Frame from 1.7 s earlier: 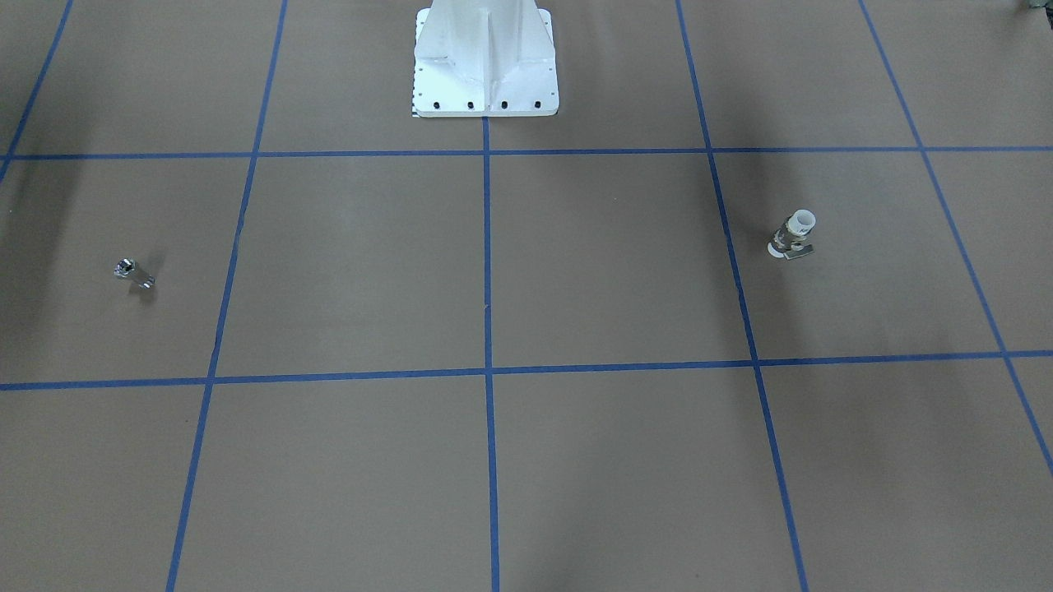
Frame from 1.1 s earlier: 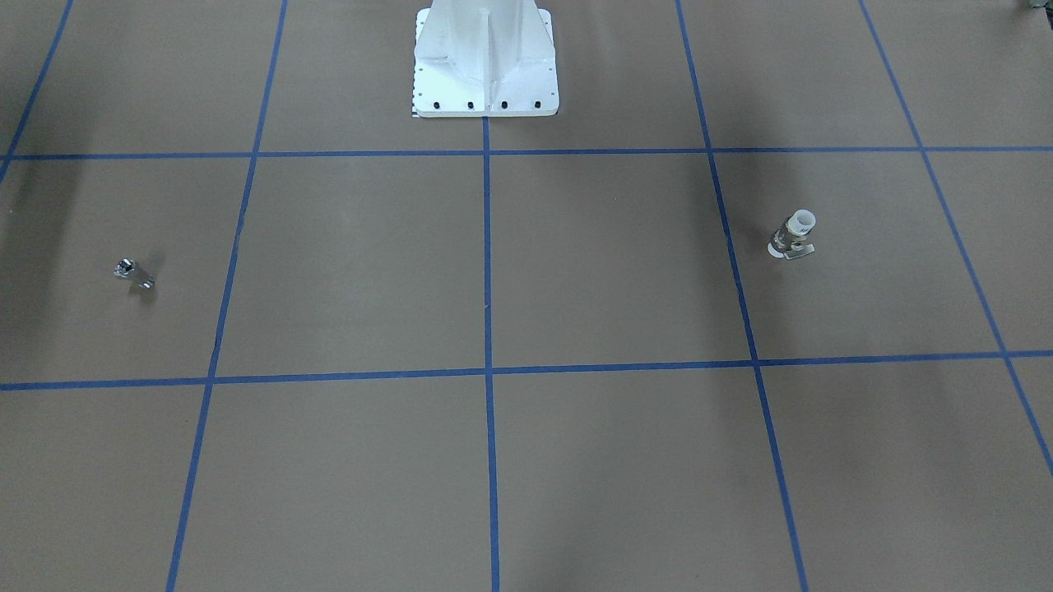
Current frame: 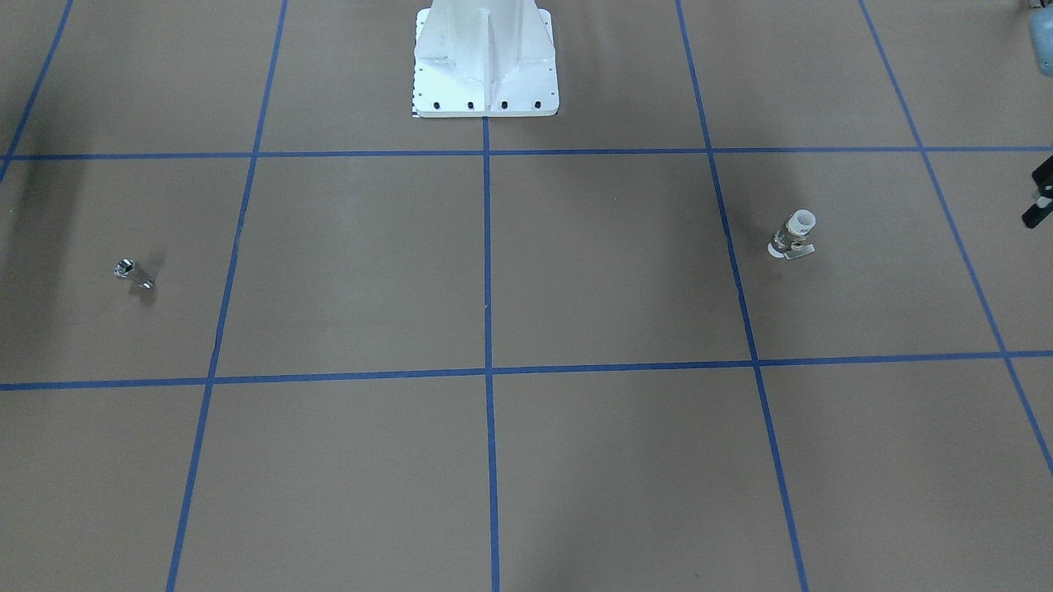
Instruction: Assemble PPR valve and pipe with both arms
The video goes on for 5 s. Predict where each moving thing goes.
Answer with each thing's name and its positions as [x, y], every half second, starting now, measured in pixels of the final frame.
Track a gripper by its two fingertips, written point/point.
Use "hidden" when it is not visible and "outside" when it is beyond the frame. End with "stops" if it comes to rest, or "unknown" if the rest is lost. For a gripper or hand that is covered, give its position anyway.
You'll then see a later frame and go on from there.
white PPR valve with handle: [793, 235] [793, 235] [793, 235] [793, 235] [793, 235] [793, 235] [793, 235] [792, 235] [787, 236] [731, 244] [675, 252]
robot's left gripper: outside/[1027, 226] [947, 279]/[880, 253] [866, 257]/[808, 233] [839, 230]/[784, 212] [827, 227]/[773, 211] [824, 226]/[770, 211] [824, 230]/[770, 215] [819, 234]/[770, 220] [803, 235]/[777, 228] [782, 237]/[755, 230] [718, 251]/[689, 247]

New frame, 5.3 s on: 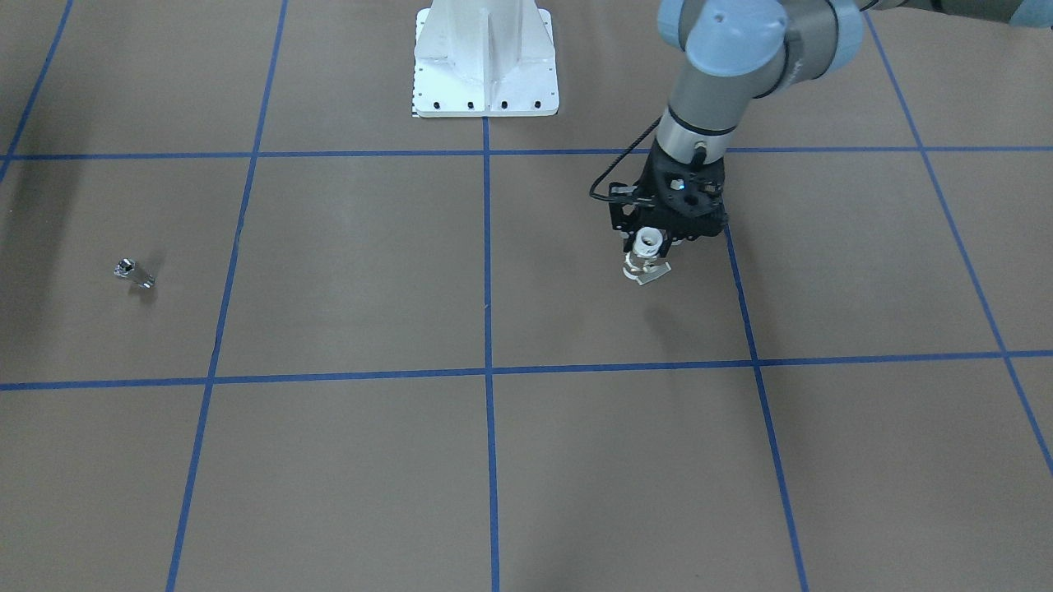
white PPR valve with handle: [647, 257] [571, 272] [495, 288] [491, 290] stops
robot's left gripper: [663, 252]/[632, 248] [551, 268]/[520, 263] [506, 281]/[477, 276] [500, 288]/[472, 283] [499, 286]/[471, 280] [499, 288]/[463, 280] [511, 292]/[452, 278] [576, 295]/[510, 278] [797, 321]/[725, 295] outside/[1028, 274] outside
robot's right gripper: outside outside outside outside outside outside outside outside outside outside [15, 229]/outside

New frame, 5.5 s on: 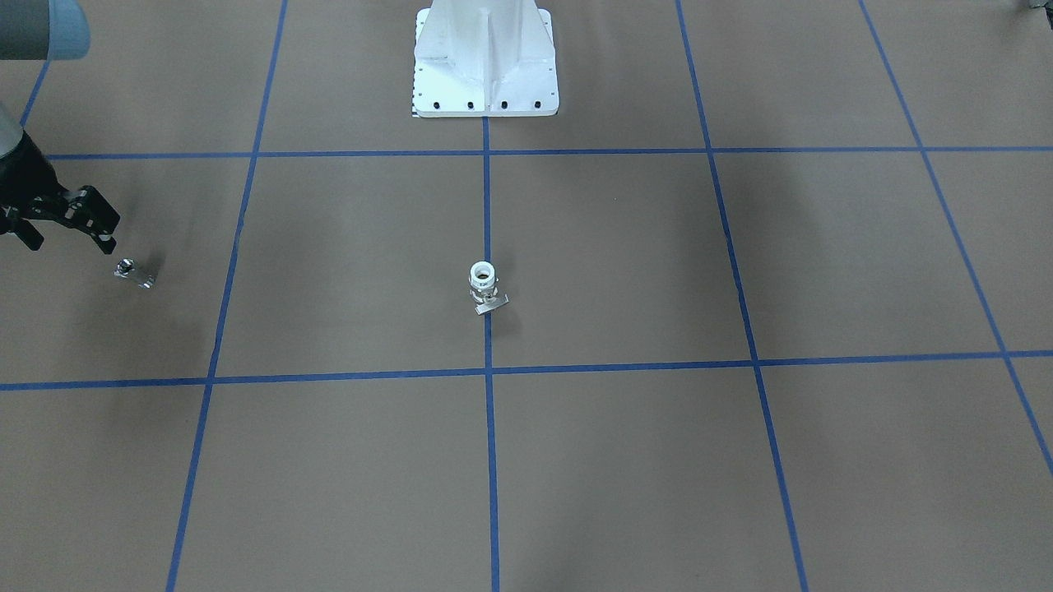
small chrome pipe fitting: [133, 273] [133, 273] [133, 273] [133, 273] [133, 273] [133, 273] [139, 278] [156, 284] [217, 291] [279, 287] [343, 273]
robot's right gripper: [110, 252]/[42, 249] [132, 273]/[72, 274] [153, 271]/[109, 274] [153, 267]/[110, 269] [151, 267]/[114, 268] [149, 267]/[116, 268] [145, 268]/[127, 269] [163, 281]/[144, 282] [223, 292]/[203, 292] [299, 273]/[278, 274] [393, 242]/[372, 239]

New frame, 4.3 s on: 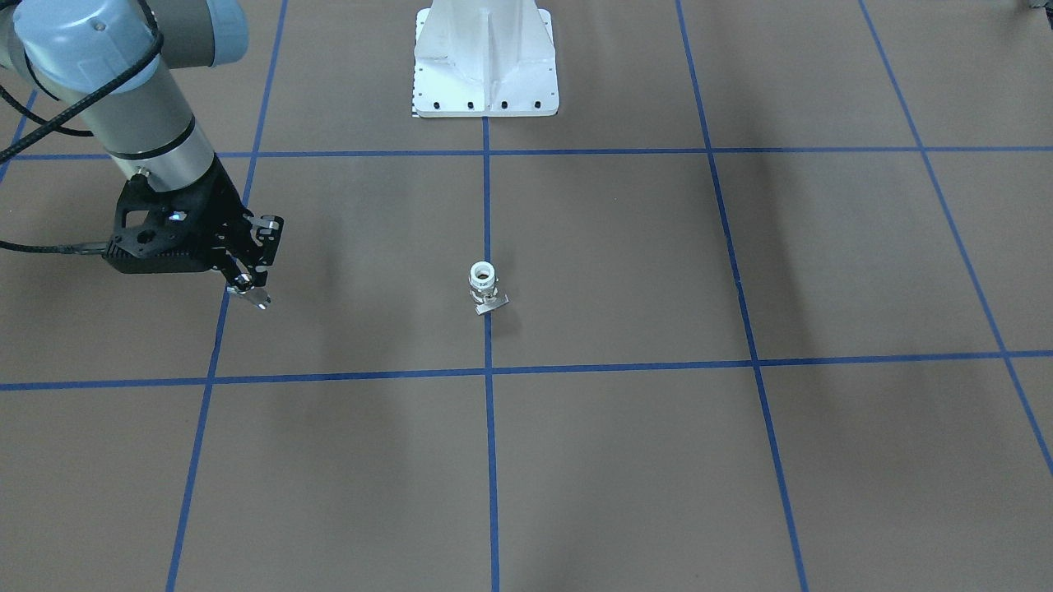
small chrome pipe fitting: [248, 294] [313, 280] [377, 265] [441, 250] [458, 253] [468, 259] [474, 259] stops
robot's right gripper: [260, 283]/[238, 284] [348, 258]/[327, 256] [427, 232]/[408, 228] [464, 240]/[446, 237] [487, 250]/[469, 248] [489, 260]/[471, 257] [491, 257]/[473, 254] [491, 255]/[473, 252] [487, 256]/[469, 253] [498, 262]/[454, 254] [507, 263]/[444, 252]

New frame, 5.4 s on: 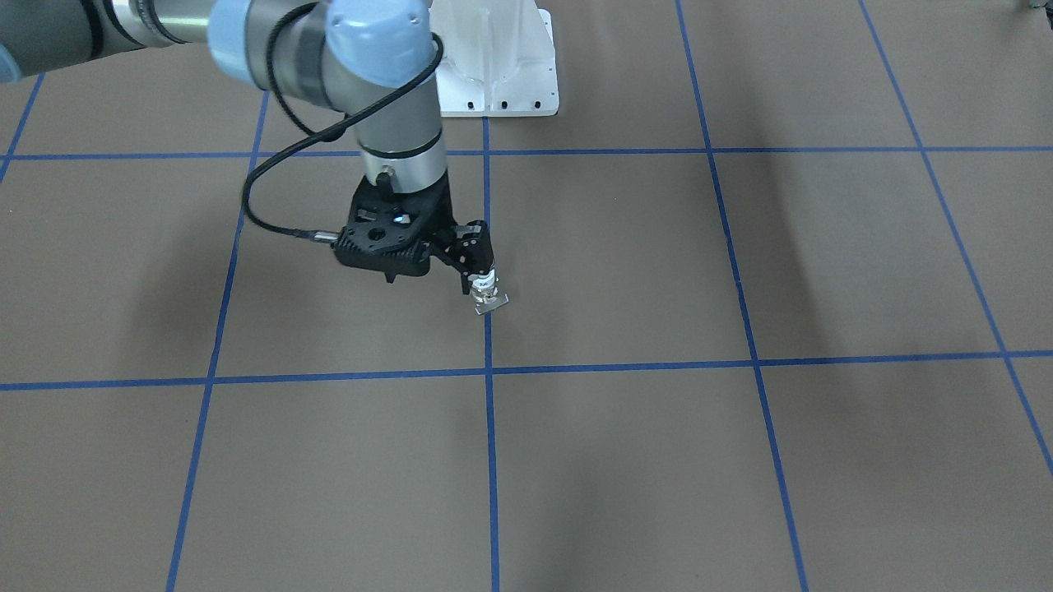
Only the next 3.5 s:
robot's right gripper: [465, 293]/[395, 282] [261, 359]/[174, 356] [25, 378]/outside outside outside outside outside outside

